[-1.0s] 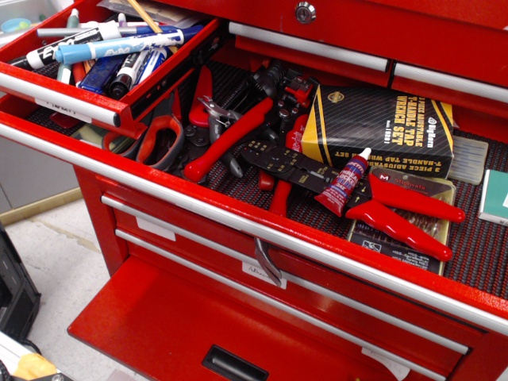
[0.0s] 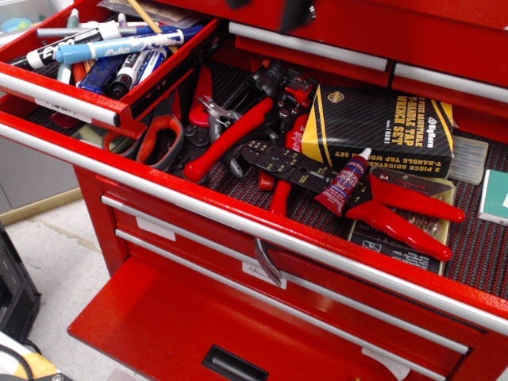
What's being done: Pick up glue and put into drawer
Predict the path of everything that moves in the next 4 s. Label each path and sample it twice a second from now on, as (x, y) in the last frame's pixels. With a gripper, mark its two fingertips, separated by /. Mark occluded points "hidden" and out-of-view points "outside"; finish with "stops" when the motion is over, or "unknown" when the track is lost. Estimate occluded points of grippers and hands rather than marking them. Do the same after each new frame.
red glue tube: (345, 183) (345, 183) (345, 183) (345, 183) (345, 183) (343, 182) (275, 144) (149, 49) (74, 17)
black robot gripper: (233, 8)/(285, 32) (305, 67)/(364, 91) (321, 134)/(380, 157) (320, 159)/(379, 181) (319, 176)/(375, 198) (329, 181)/(357, 191) (261, 140)/(288, 148) (143, 44)/(164, 60) (71, 11)/(93, 28)

